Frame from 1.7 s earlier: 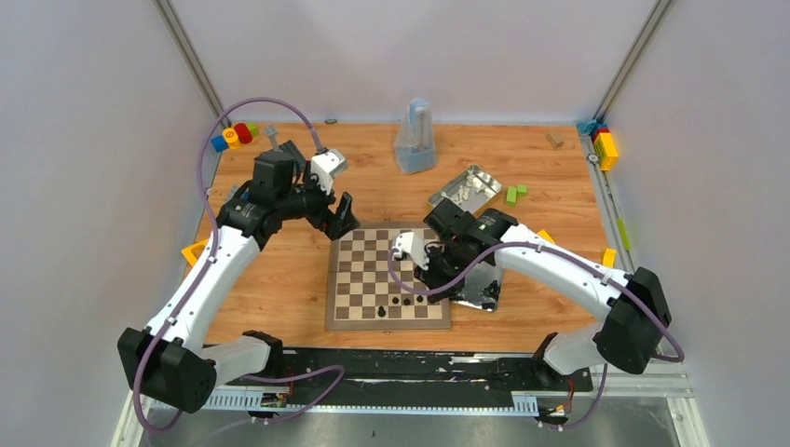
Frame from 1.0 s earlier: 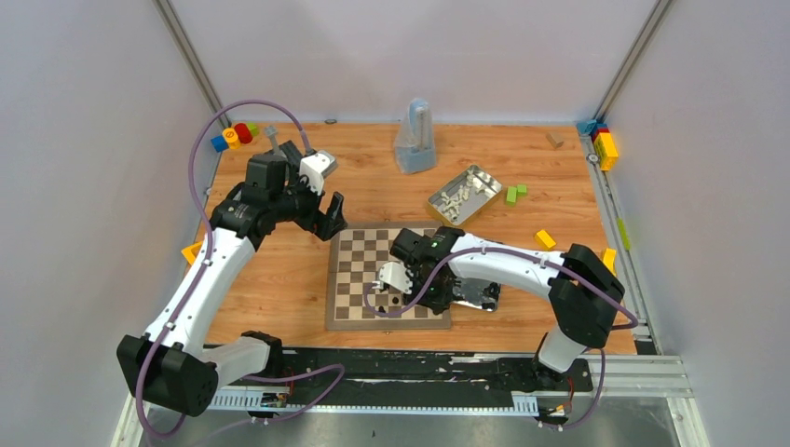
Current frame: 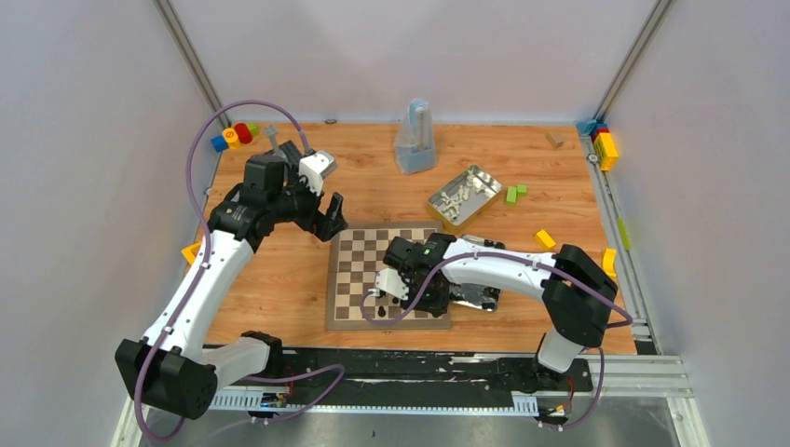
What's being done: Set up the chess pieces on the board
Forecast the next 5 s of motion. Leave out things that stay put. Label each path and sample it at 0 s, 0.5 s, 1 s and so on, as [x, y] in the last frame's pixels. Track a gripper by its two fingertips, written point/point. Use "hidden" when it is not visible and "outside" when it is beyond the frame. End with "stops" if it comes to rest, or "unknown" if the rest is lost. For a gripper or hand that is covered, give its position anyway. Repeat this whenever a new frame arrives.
robot's left gripper: [322, 204]/[347, 224] [322, 204]/[347, 224] [322, 204]/[347, 224] [320, 203]/[346, 223] [319, 201]/[345, 222] [319, 202]/[345, 222] [320, 202]/[345, 223] [320, 202]/[345, 223] [315, 200]/[342, 221] [274, 198]/[307, 211] [266, 196]/[301, 209]
robot's right gripper: [438, 314]/[438, 309] [438, 313]/[439, 307] [435, 311]/[436, 300] [465, 276]/[472, 266] [463, 280]/[469, 272] [459, 283]/[464, 274] [457, 285]/[461, 279] [458, 286]/[458, 284] [450, 276]/[450, 275] [421, 279]/[421, 277] [429, 272]/[429, 269]

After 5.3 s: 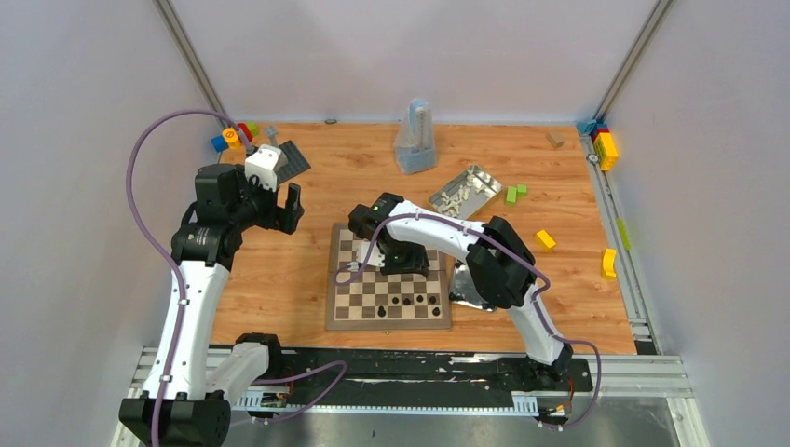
robot's left gripper: [267, 196]/[302, 209] [268, 196]/[303, 209] [270, 197]/[304, 209] [270, 197]/[304, 210] [269, 197]/[303, 210] [246, 198]/[283, 202] [234, 199]/[271, 198] stops
robot's right gripper: [428, 272]/[428, 268] [427, 277]/[427, 268] [427, 276]/[429, 268] [423, 273]/[424, 269] [421, 273]/[422, 271] [389, 276]/[389, 274] [385, 292]/[385, 289] [383, 301]/[383, 299] [380, 300]/[380, 298] [380, 305]/[380, 295] [377, 280]/[378, 267]

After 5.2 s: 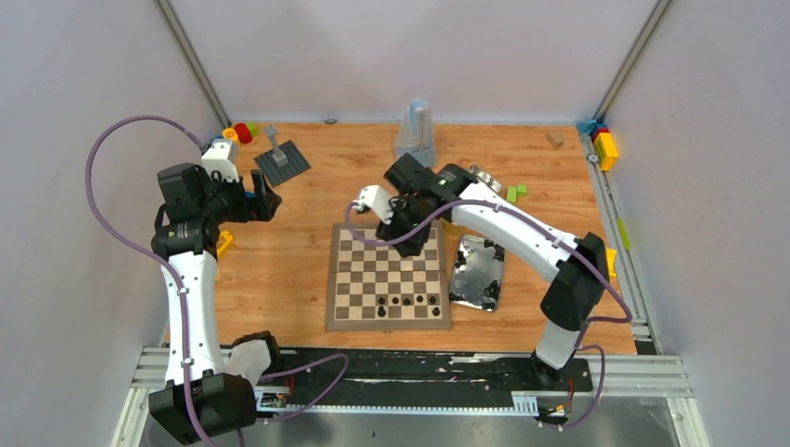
black chess rook: [462, 258] [462, 258] [462, 258] [462, 258] [462, 257] [462, 255] [448, 245] [429, 234] [417, 225] stops
robot's left gripper: [245, 196]/[279, 198] [266, 205]/[295, 210] [267, 206]/[295, 212] [267, 207]/[296, 212] [267, 207]/[296, 212] [267, 206]/[295, 212] [272, 206]/[300, 213] [341, 205]/[361, 220] [395, 210]/[410, 222] [409, 213]/[419, 220] [413, 219]/[420, 223]
robot's right gripper: [404, 254]/[408, 241] [472, 266]/[480, 259] [466, 253]/[473, 249] [462, 259]/[469, 255] [461, 259]/[464, 257] [463, 257]/[465, 256] [464, 253]/[465, 252] [434, 223]/[435, 222] [421, 219]/[422, 219] stops

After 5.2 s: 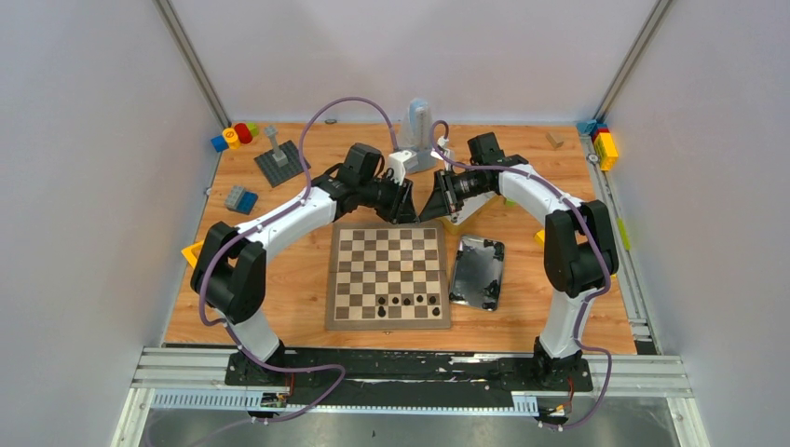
black chess rook: [417, 221] [417, 221] [412, 222] [369, 261] [344, 298] [340, 310] stops
robot's left gripper: [415, 218]/[420, 222] [418, 219]/[419, 220] [412, 222]/[413, 223] [372, 254]/[373, 255] [343, 298]/[344, 300] [340, 309]/[340, 311] [342, 312]/[342, 313] [344, 304]/[346, 312] [345, 292]/[348, 310] [348, 261]/[355, 290] [345, 253]/[354, 284]
robot's right gripper: [420, 218]/[421, 218] [420, 218]/[420, 218] [420, 218]/[422, 218] [444, 217]/[447, 216] [452, 228]/[455, 226] [453, 229]/[456, 228] [453, 229]/[456, 228] [454, 229]/[457, 228] [466, 240]/[471, 238] [481, 250]/[487, 248] [482, 260]/[489, 255]

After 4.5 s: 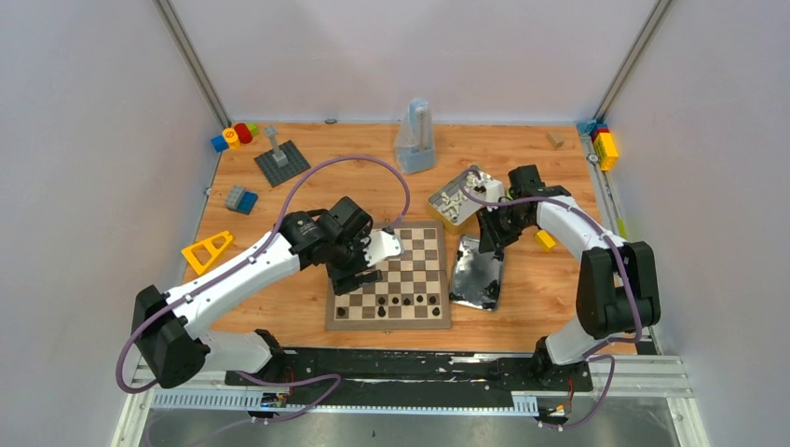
tall black chess piece: [490, 290] [490, 290] [490, 290] [488, 288] [480, 273] [477, 261] [476, 258] [472, 251] [434, 231] [427, 230] [427, 230]
robot's left gripper: [348, 260]/[355, 289] [344, 253]/[354, 283] [343, 250]/[354, 282] [343, 250]/[353, 282] [343, 250]/[353, 282] [341, 249]/[352, 282] [340, 248]/[351, 280] [345, 231]/[361, 261] [397, 212]/[411, 232] [418, 220]/[425, 228] [424, 224]/[428, 230]
robot's right gripper: [480, 251]/[486, 248] [483, 262]/[489, 257] [481, 294]/[487, 287] [483, 294]/[488, 288] [478, 275]/[489, 262] [475, 263]/[483, 253] [475, 259]/[477, 256] [469, 254]/[471, 252] [437, 237]/[438, 234] [432, 239]/[433, 236] [430, 239]/[431, 237]

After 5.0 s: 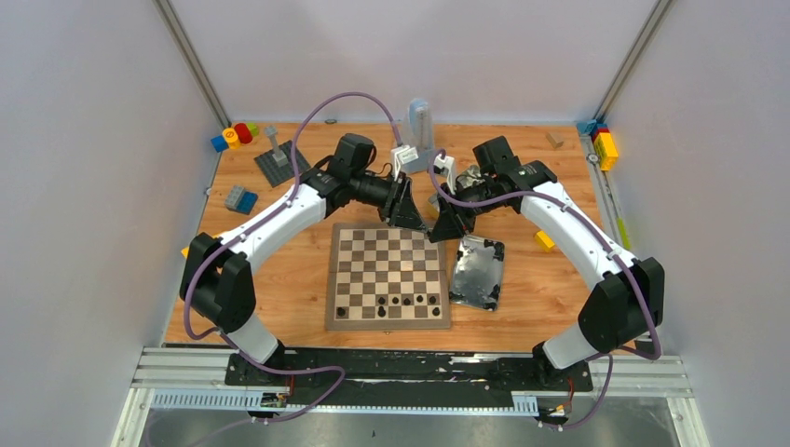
tall black chess piece: [427, 230] [427, 230] [421, 218] [413, 201] [413, 196] [411, 195] [411, 195] [411, 196] [411, 202] [403, 246] [394, 295]
robot's left gripper: [424, 224]/[428, 230] [427, 228]/[428, 230] [402, 201]/[403, 203] [404, 193]/[405, 195] [404, 190]/[404, 192] [403, 188]/[403, 191] [404, 191]/[404, 193] [405, 193]/[405, 195] [401, 196]/[405, 208] [353, 180]/[370, 199] [291, 184]/[322, 195]
robot's right gripper: [430, 239]/[431, 237] [431, 239]/[432, 237] [435, 212]/[442, 199] [420, 194]/[422, 186] [418, 196]/[418, 190] [415, 198]/[415, 194] [415, 197]/[415, 195] [415, 196]/[415, 195] [417, 201]/[417, 199] [412, 244]/[412, 241] [400, 295]/[400, 291]

